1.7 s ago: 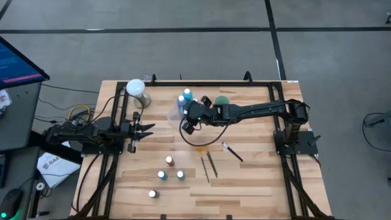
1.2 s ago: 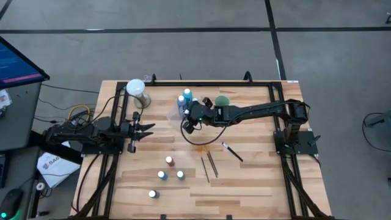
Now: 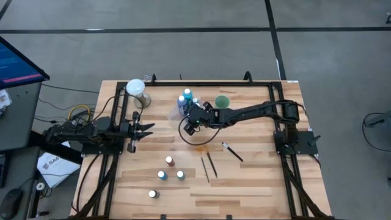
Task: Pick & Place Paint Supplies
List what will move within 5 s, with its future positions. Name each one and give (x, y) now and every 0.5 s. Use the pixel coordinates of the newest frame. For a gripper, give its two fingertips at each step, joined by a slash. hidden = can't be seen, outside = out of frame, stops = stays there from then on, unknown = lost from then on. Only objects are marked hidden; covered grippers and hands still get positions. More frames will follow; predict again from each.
small teal paint bottle: (181, 175) (181, 175) (181, 175) (181, 175) hidden hidden hidden (180, 116) hidden hidden hidden
robot's right gripper: (188, 117)/(191, 114) (186, 117)/(191, 112) (172, 123)/(175, 115) (172, 167)/(173, 155) (176, 181)/(177, 169) (178, 178)/(178, 169) (179, 169)/(179, 164) (177, 117)/(179, 113) (176, 114)/(179, 110) stops

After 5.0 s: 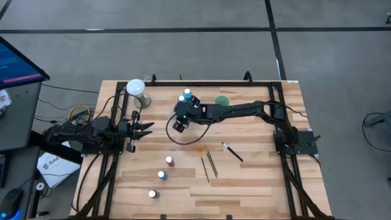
small dark red paint bottle: (170, 161) (170, 161) (170, 161) (170, 161) (170, 161) (170, 161) (170, 161) (170, 161) (171, 158) (172, 152) (172, 137)
robot's right gripper: (176, 113)/(179, 110) (178, 114)/(180, 110) (179, 114)/(182, 109) (178, 109)/(182, 102) (166, 144)/(168, 134) (164, 163)/(167, 152) (164, 164)/(166, 153) (166, 163)/(168, 154) (170, 160)/(171, 156) (172, 153)/(173, 149) (171, 136)/(172, 132)

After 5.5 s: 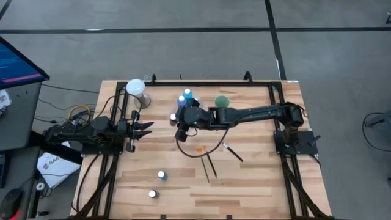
small dark red paint bottle: (173, 120) (177, 107) (175, 109) (174, 112) (172, 113) (175, 114) (175, 114) (176, 114) (176, 114) hidden (177, 112)
robot's right gripper: (172, 120)/(174, 116) (176, 107)/(178, 103) (174, 108)/(177, 105) (173, 112)/(175, 108) (171, 113)/(173, 110) (173, 112)/(175, 109) (173, 113)/(175, 110) (173, 113)/(175, 109) (174, 111)/(175, 108) (175, 111)/(177, 108) (175, 109)/(179, 104)

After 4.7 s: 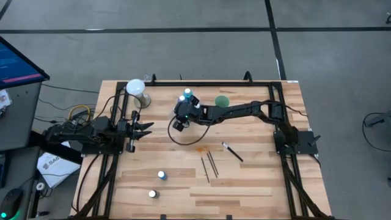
robot's right gripper: (175, 111)/(178, 107) (175, 109)/(179, 104) (164, 115)/(167, 107) (160, 153)/(162, 141) (165, 167)/(166, 156) (167, 176)/(168, 165) (165, 181)/(166, 167) (156, 184)/(157, 171) (154, 183)/(155, 171) (160, 182)/(162, 171) (161, 180)/(163, 170)

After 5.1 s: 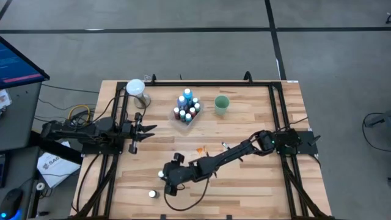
small blue paint bottle: (162, 175) (156, 173) (156, 172) (156, 172) (156, 172) (156, 172) (156, 172) (156, 172) (157, 170) (158, 167) (160, 161)
robot's right gripper: (161, 178)/(164, 170) (163, 172)/(164, 171) (162, 173)/(163, 170) (153, 175)/(155, 161) (151, 176)/(152, 162) (150, 177)/(151, 164) (151, 178)/(153, 165) (151, 177)/(153, 164) (153, 174)/(155, 163) (156, 171)/(157, 167) (158, 165)/(160, 159)

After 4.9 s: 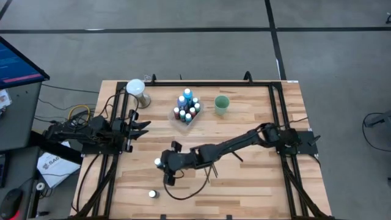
small blue paint bottle: (159, 164) (163, 155) (164, 150) (163, 146) (168, 120) (168, 114) (172, 115) (176, 116) (176, 114) (173, 116) (173, 116)
robot's right gripper: (158, 167)/(159, 162) (162, 155)/(165, 150) (162, 152)/(165, 147) (160, 148)/(164, 142) (164, 120)/(167, 116) (165, 117)/(168, 113) (171, 113)/(174, 110) (172, 115)/(176, 112) (173, 115)/(176, 112) (170, 115)/(173, 112) (169, 117)/(173, 113)

